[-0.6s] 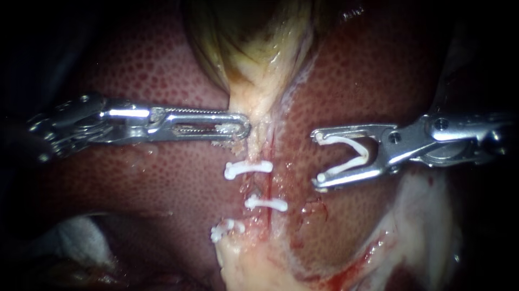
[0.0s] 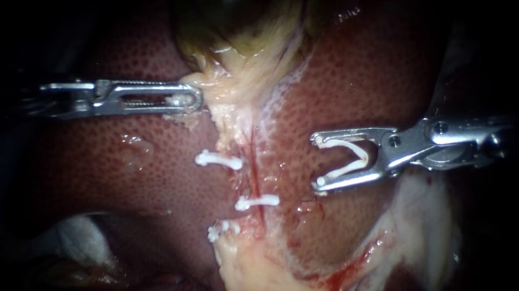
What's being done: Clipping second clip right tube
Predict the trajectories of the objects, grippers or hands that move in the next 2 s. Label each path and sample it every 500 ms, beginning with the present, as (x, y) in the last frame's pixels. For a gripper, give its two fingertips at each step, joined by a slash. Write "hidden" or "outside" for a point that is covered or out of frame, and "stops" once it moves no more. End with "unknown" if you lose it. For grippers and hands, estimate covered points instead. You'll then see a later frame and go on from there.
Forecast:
white V-shaped surgical clip: (343, 160) (307, 170) (275, 183) (249, 200) (242, 199)
right gripper: (312, 138)/(313, 188) (282, 150)/(279, 193) (255, 166)/(249, 204) (230, 188)/(225, 221) (220, 200)/(217, 209)

